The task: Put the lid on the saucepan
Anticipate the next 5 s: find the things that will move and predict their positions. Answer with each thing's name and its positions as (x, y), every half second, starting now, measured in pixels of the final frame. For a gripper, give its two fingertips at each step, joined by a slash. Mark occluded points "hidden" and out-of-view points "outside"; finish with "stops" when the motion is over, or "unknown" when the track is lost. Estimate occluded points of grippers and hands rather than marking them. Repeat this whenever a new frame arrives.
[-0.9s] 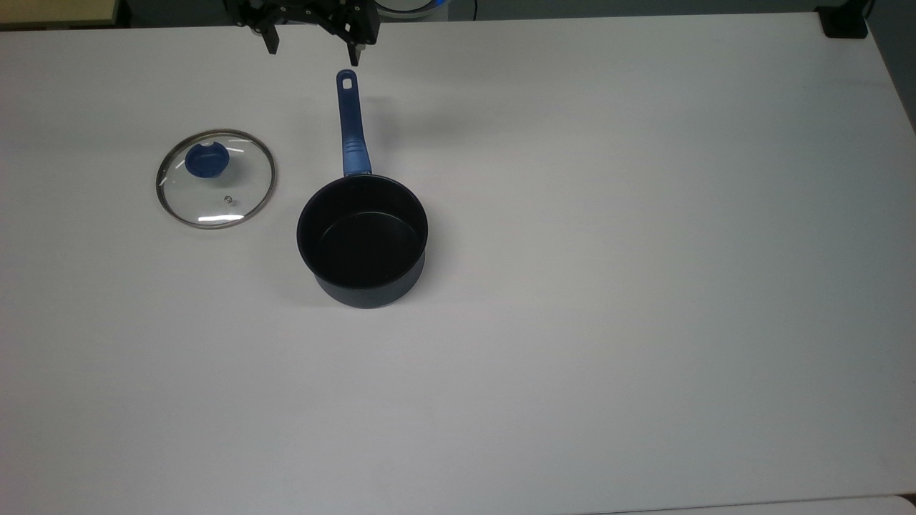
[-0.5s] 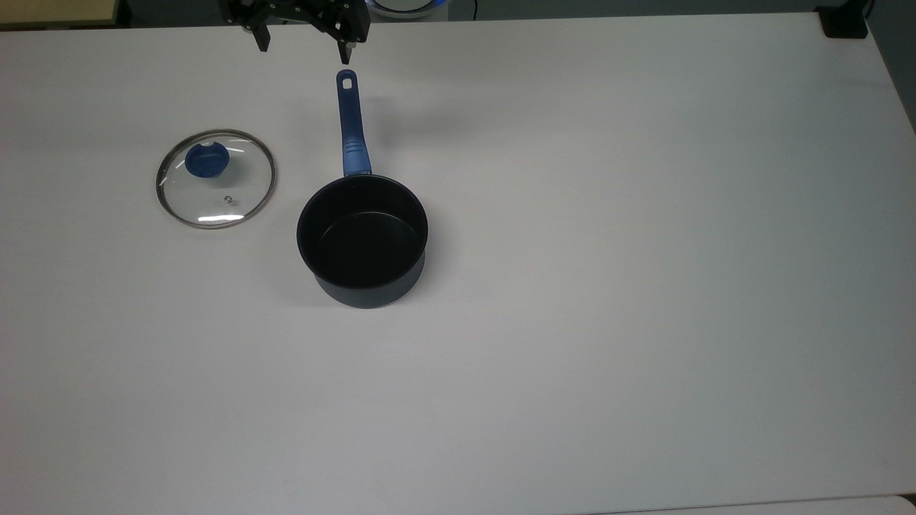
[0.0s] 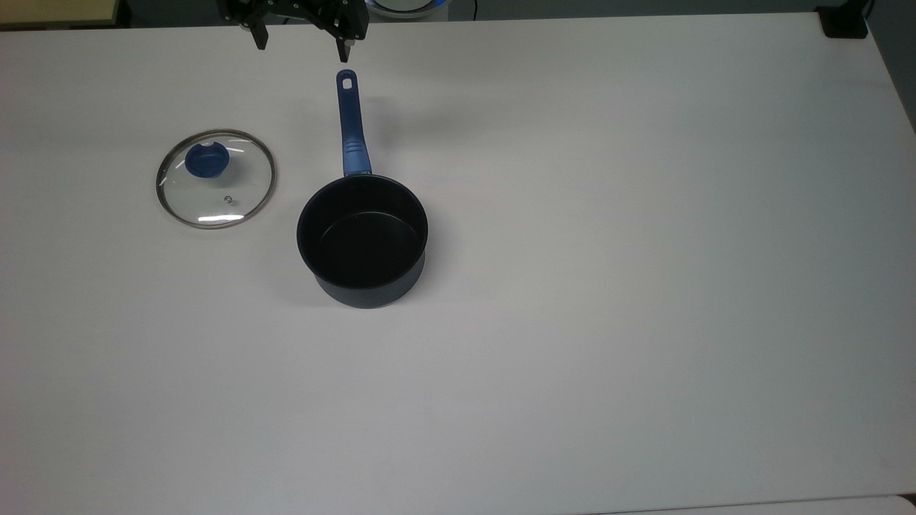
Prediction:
glass lid with blue knob: (215, 177) (215, 177) (215, 177) (215, 177) (215, 177) (215, 177) (211, 179) (204, 179) (202, 179) (185, 177) (177, 169)
black robot gripper: (261, 49)/(343, 61) (237, 50)/(318, 61) (172, 82)/(249, 96) (165, 122)/(237, 132) (168, 152)/(233, 157) (174, 161)/(233, 164) (177, 162)/(230, 166) (171, 160)/(222, 165) (169, 160)/(219, 164) (150, 158)/(201, 162) (139, 146)/(191, 153)

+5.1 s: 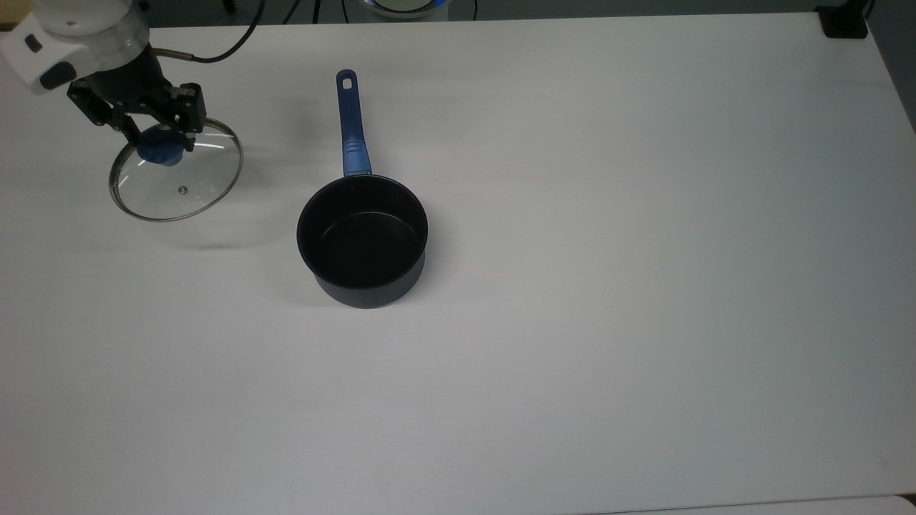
glass lid with blue knob: (175, 167) (246, 176) (330, 196) (344, 214) (352, 225) (356, 227) (366, 231) stops
black robot gripper: (136, 143)/(189, 150) (208, 153)/(262, 159) (296, 174)/(349, 177) (310, 191)/(365, 192) (321, 202)/(375, 204) (325, 205)/(379, 207) (336, 209)/(390, 212) (336, 213)/(396, 215) (324, 215)/(403, 218) (305, 190)/(390, 197) (291, 132)/(372, 143)

